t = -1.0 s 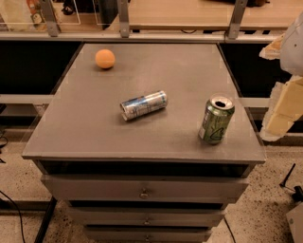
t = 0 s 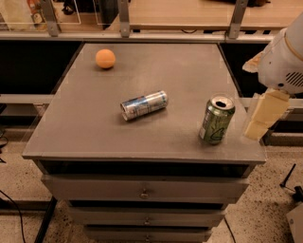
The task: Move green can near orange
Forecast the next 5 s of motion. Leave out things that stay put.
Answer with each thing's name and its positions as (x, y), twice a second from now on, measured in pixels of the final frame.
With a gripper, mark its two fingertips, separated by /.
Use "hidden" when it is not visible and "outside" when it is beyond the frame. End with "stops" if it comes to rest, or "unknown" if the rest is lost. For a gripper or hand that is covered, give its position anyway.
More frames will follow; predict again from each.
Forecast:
green soda can: (217, 119) (217, 119) (217, 119) (215, 121) (213, 122) (209, 119) (193, 99) (174, 79) (151, 65) (136, 61) (126, 60)
robot gripper: (247, 139)/(243, 68) (231, 144)/(229, 81) (218, 142)/(216, 90) (213, 135)/(212, 97) (209, 129)/(207, 104) (205, 125)/(204, 100) (190, 105)/(188, 82) (170, 85)/(169, 63) (149, 71)/(146, 51) (132, 65)/(131, 47) (123, 64)/(122, 47)

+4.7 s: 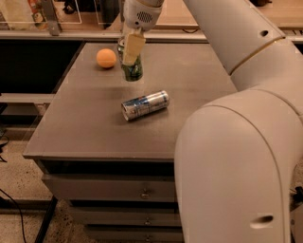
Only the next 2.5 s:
green soda can: (130, 59) (124, 60) (118, 60) (114, 61) (113, 63) (112, 64)
robot gripper: (127, 64)/(126, 46) (120, 64)/(120, 47) (114, 64)/(114, 47) (109, 65)/(109, 48) (107, 66)/(107, 48) (106, 67)/(105, 48)

